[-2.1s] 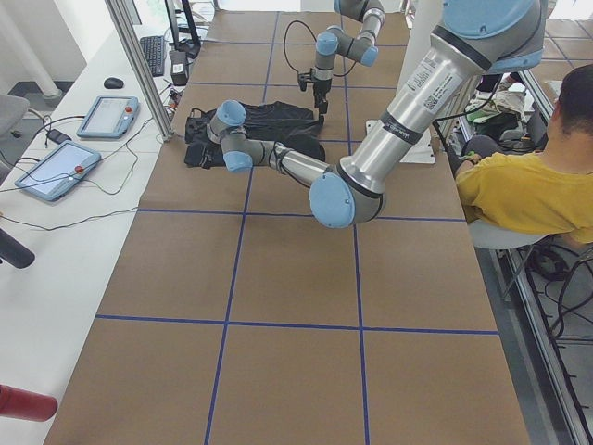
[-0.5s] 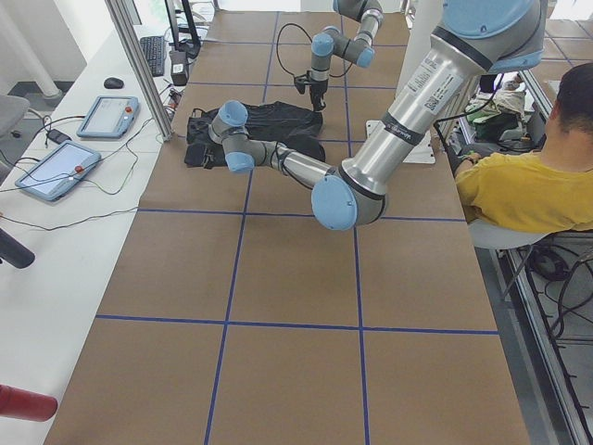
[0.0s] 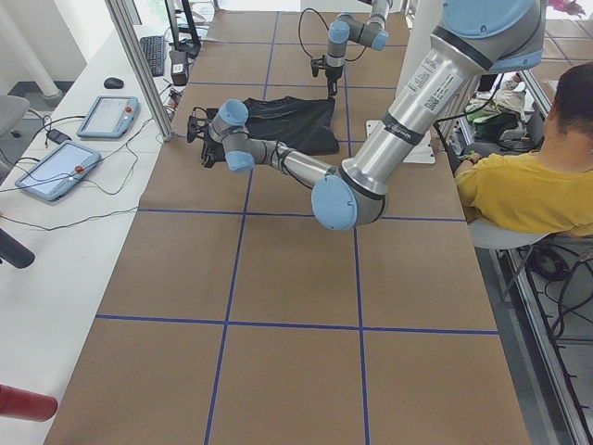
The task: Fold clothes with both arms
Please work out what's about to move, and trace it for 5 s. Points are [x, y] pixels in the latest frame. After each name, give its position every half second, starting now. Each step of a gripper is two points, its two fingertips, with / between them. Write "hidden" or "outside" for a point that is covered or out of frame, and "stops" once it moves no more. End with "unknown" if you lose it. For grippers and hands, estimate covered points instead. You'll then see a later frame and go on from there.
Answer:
robot's left gripper: [204, 163]/[206, 142] [204, 163]/[206, 141] [205, 163]/[207, 142] [205, 163]/[207, 142] [204, 163]/[207, 142] [204, 163]/[207, 142] [204, 163]/[207, 142] [204, 163]/[207, 142] [205, 163]/[207, 141] [229, 155]/[227, 132] [289, 145]/[282, 124]
robot's right gripper: [331, 100]/[331, 100] [332, 104]/[331, 95] [320, 103]/[328, 95] [314, 105]/[326, 100] [314, 107]/[326, 103] [314, 109]/[325, 106] [314, 110]/[323, 107] [317, 108]/[318, 108] [317, 106]/[318, 106] [319, 103]/[320, 103] [320, 102]/[320, 102]

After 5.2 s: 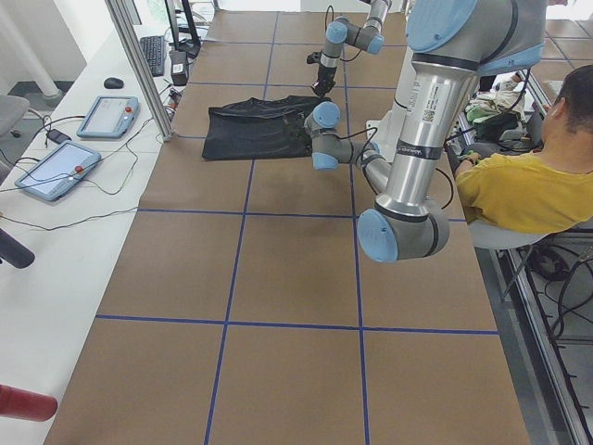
black garment: [271, 129] [271, 129] [271, 129] [271, 129] [272, 129] [275, 127] [275, 126] [264, 128] [255, 128] [250, 127] [250, 127]
robot's left gripper: [307, 149]/[300, 128] [331, 154]/[324, 136] [336, 157]/[330, 142] [337, 156]/[333, 145] [335, 149]/[335, 149] [337, 140]/[336, 140] [336, 123]/[336, 123] [293, 118]/[293, 118] [255, 126]/[255, 126] [230, 135]/[230, 134] [205, 153]/[202, 142]
robot's right gripper: [320, 102]/[321, 102] [322, 103]/[323, 102] [322, 103]/[323, 102] [322, 103]/[323, 102] [322, 103]/[323, 103] [323, 101]/[323, 101] [324, 88]/[325, 87] [291, 80]/[291, 80] [256, 84]/[256, 84] [238, 94]/[239, 94] [216, 98]/[228, 96]

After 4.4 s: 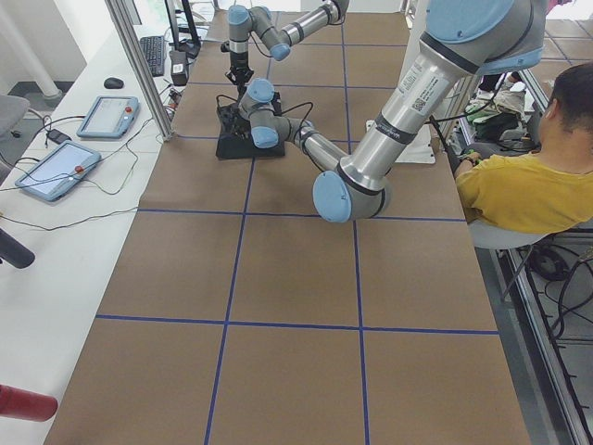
robot's left gripper: [235, 133]/[235, 132] [208, 150]/[206, 142] [202, 152]/[197, 131] [202, 160]/[205, 139] [187, 204]/[200, 184] [178, 260]/[198, 237] [202, 294]/[220, 266] [215, 283]/[227, 253] [216, 280]/[228, 251] [217, 260]/[230, 232] [222, 261]/[234, 233]
robot's right gripper: [242, 92]/[242, 92] [220, 99]/[229, 97] [208, 92]/[225, 88] [212, 70]/[225, 65] [244, 36]/[249, 28] [275, 17]/[278, 10] [288, 16]/[289, 9] [287, 16]/[288, 9] [286, 16]/[286, 8] [287, 16]/[287, 9] [294, 16]/[294, 9]

